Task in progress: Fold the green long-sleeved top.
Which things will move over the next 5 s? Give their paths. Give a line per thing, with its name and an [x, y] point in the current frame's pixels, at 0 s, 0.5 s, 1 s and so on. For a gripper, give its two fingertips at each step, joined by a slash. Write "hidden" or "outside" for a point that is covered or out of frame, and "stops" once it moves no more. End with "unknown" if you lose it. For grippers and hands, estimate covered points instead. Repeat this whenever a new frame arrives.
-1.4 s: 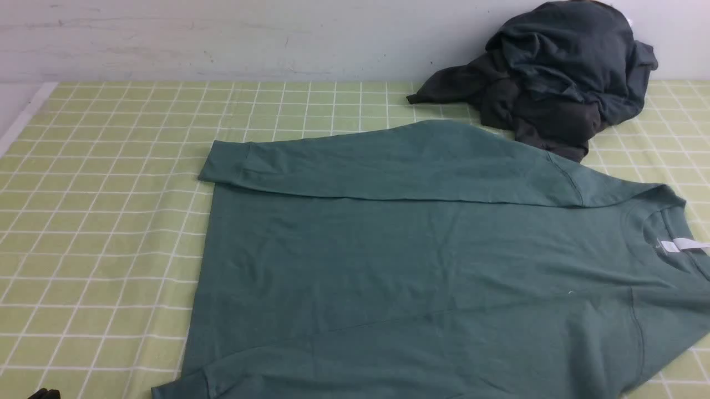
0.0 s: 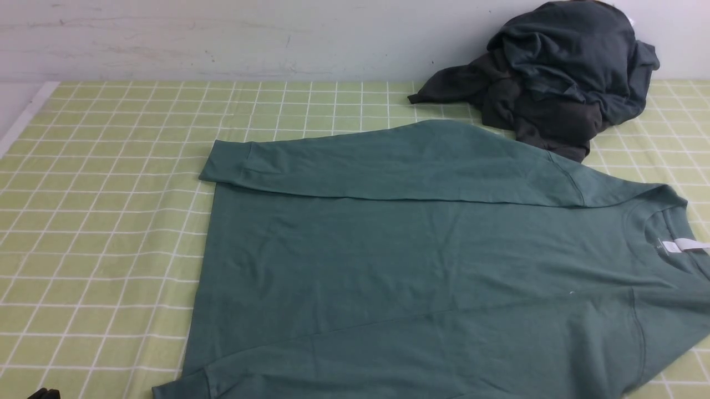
robot's left gripper: outside outside outside [101, 326]/[104, 326] [133, 386]/[162, 384] [155, 390]/[167, 389] [153, 398]/[168, 396] [185, 294]/[185, 294] [193, 166]/[194, 166] [213, 152]/[231, 154] [217, 175]/[222, 175]
robot's right gripper: outside outside outside outside [649, 346]/[649, 346] [645, 343]/[645, 343] stops

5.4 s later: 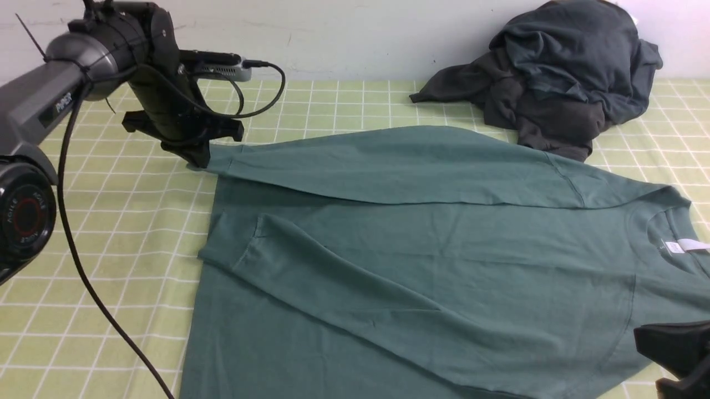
green long-sleeved top: [437, 273] [436, 277] [435, 279] [435, 279] [435, 279] [435, 279] [425, 262] [413, 241] [422, 201] [430, 198] [430, 199]
robot's left gripper: [205, 163]/[205, 163] [193, 227]/[193, 227] [197, 370]/[221, 388] outside outside outside outside [218, 335]/[218, 336] [208, 129]/[209, 129] [217, 131]/[233, 135] [201, 108]/[219, 113]
robot's right gripper: [642, 340]/[643, 340] [641, 341]/[641, 341] [633, 353]/[633, 353] [616, 354]/[616, 354] [605, 349]/[605, 348] [664, 364]/[671, 330] [665, 363]/[657, 338] [672, 322]/[672, 321] [611, 164]/[611, 164] [560, 142]/[573, 130] [482, 179]/[483, 178]

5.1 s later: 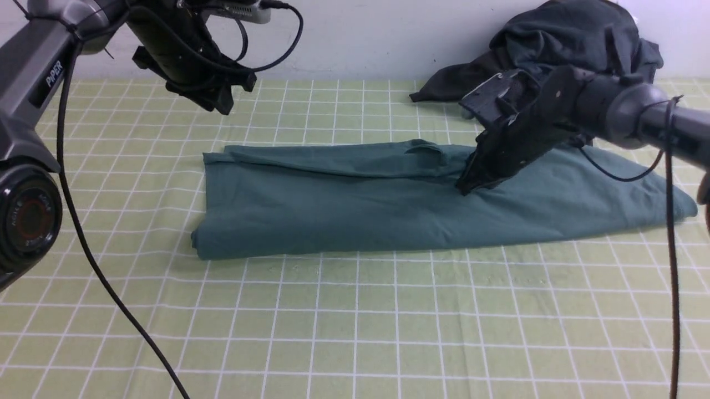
green long-sleeved top: [430, 199] [431, 197] [432, 194] [439, 193] [473, 194] [430, 193] [405, 202] stops
robot's left gripper: [223, 107]/[234, 109] [217, 136]/[220, 137] [122, 307]/[126, 309] [116, 328]/[120, 330] [88, 343]/[92, 345] [101, 334]/[105, 335] [104, 335]/[109, 336] [110, 318]/[114, 320] [13, 283]/[19, 285] [13, 354]/[18, 356] [18, 358]/[23, 360]
robot's right gripper: [464, 187]/[464, 187] [501, 96]/[518, 90] [640, 204]/[682, 206] [647, 216]/[672, 220] outside [409, 65]/[410, 65] [298, 161]/[325, 149] [299, 194]/[301, 193] [338, 48]/[339, 47] outside [648, 254]/[650, 253]

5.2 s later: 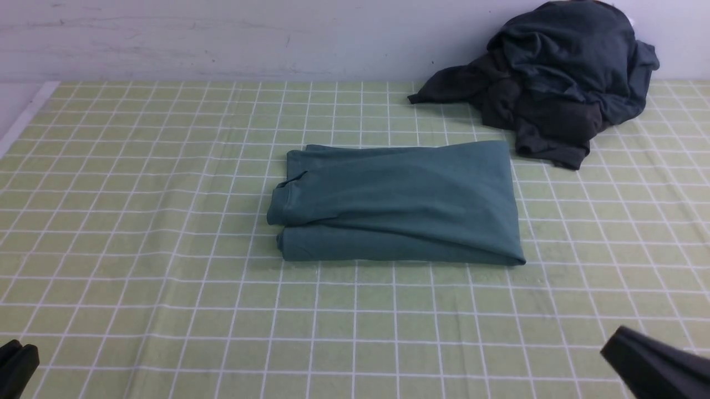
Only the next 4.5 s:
robot's left gripper: [18, 358]/[23, 360] [18, 359]/[23, 361] [18, 359]/[23, 361] [18, 359]/[23, 361] [10, 374]/[16, 376] outside stops
robot's right gripper: [620, 326]/[621, 325] [649, 371]/[650, 370] outside stops

